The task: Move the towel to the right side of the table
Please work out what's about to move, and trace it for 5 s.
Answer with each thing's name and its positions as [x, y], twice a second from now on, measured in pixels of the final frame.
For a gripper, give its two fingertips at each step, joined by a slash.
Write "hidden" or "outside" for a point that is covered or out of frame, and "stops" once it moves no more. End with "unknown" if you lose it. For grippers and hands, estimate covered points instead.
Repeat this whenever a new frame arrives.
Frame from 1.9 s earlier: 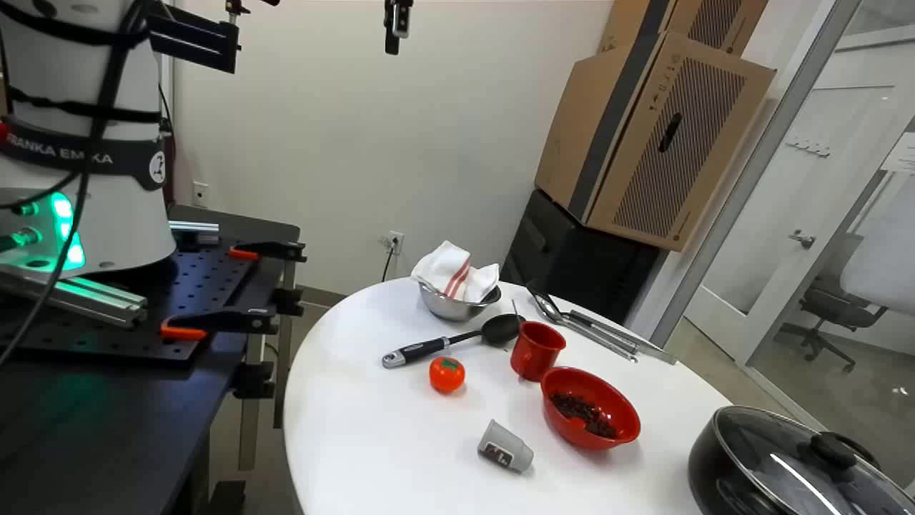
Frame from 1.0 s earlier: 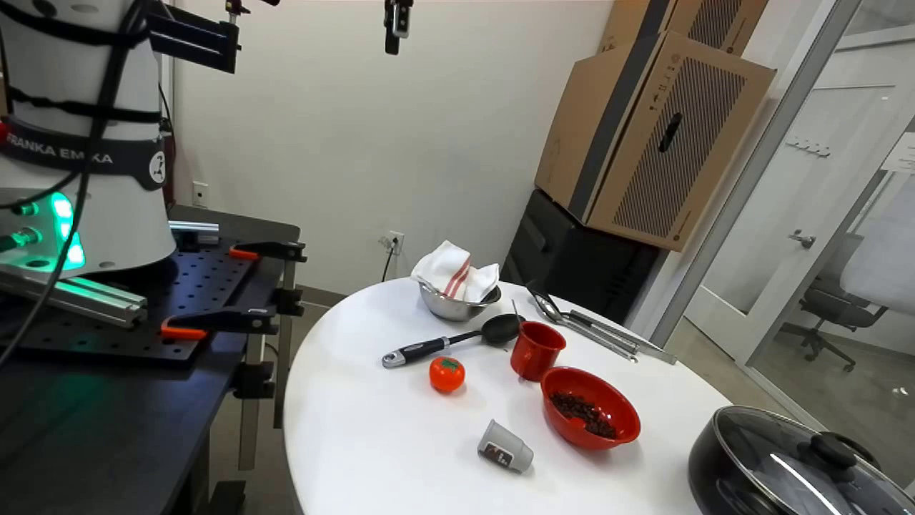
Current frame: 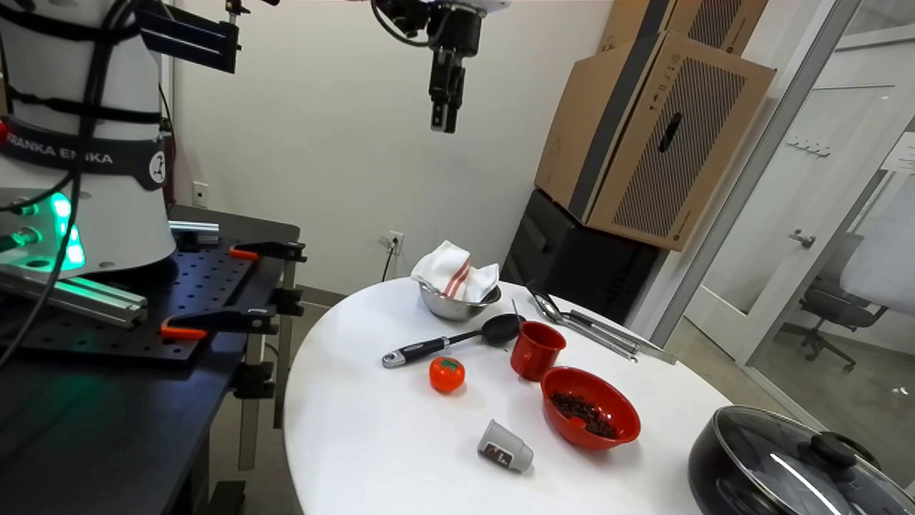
gripper: [441, 131]/[451, 133] [438, 164]/[453, 165] [431, 171]/[440, 169] [440, 201]/[430, 196] [460, 235]/[438, 227] [467, 237]/[444, 228] [453, 248]/[431, 237] [456, 259]/[435, 248] [461, 270]/[445, 262] [456, 273]/[452, 271] [457, 271]/[455, 270]

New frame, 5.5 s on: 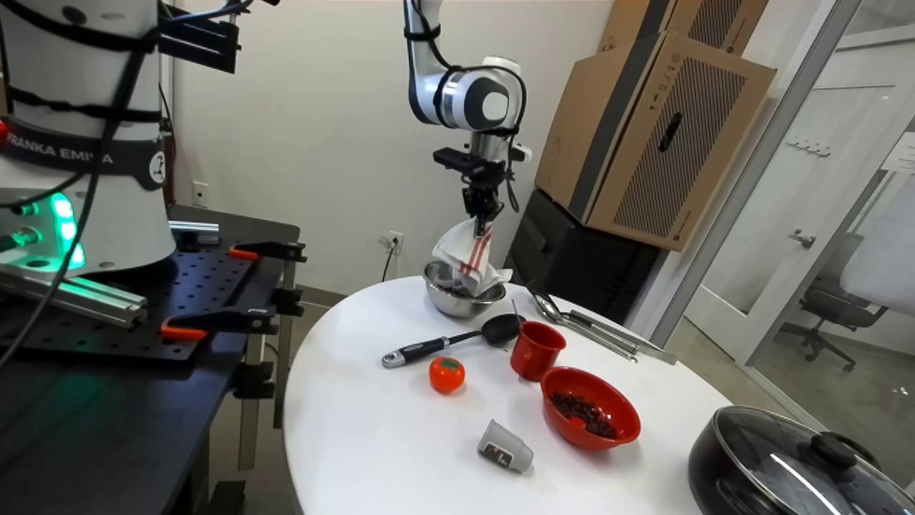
white towel with red stripes: [469, 257] [467, 233] [483, 210] [526, 183] [569, 183] [560, 193] [573, 200] [589, 208] [598, 224] [571, 291] [544, 357]
gripper: [479, 237]/[476, 235] [479, 204]/[476, 202] [506, 178]/[503, 176] [547, 142]/[543, 140] [593, 132]/[590, 131] [587, 137]/[584, 136] [575, 143]/[573, 143] [578, 150]/[576, 149] [645, 153]/[645, 152] [719, 158]/[723, 157] [658, 275]/[669, 274]

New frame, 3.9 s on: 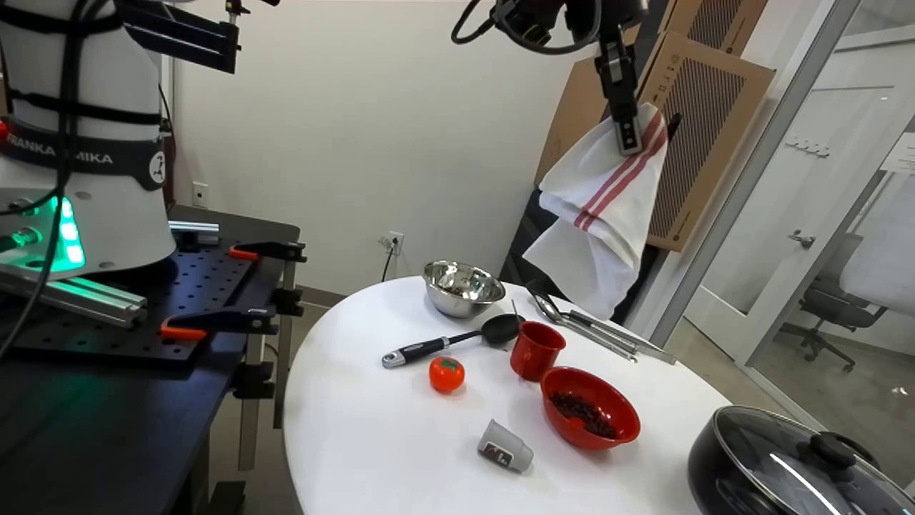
white towel with red stripes: [602, 215] [575, 282] [548, 348] [515, 413] [479, 457] [481, 461] [463, 465] [440, 467] [437, 471] [435, 503] [440, 514]
gripper: [634, 153]/[634, 152] [710, 156]/[713, 155] [676, 255]/[686, 254] [572, 359]/[584, 359] [524, 414]/[536, 415] [530, 427]/[541, 428] [523, 419]/[532, 418] [470, 431]/[479, 430] [464, 436]/[472, 436] [466, 492]/[475, 494] outside

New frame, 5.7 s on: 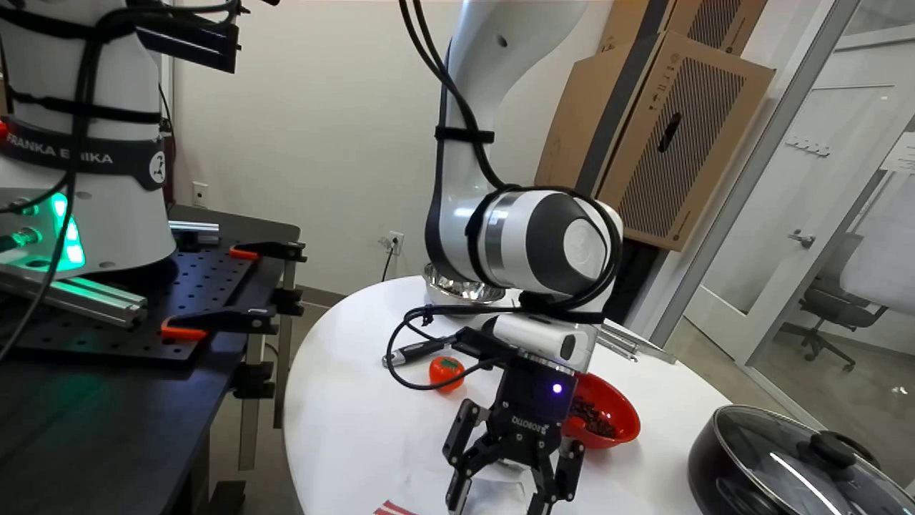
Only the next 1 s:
gripper: outside [507, 473]/[581, 487] [555, 353]/[624, 357]

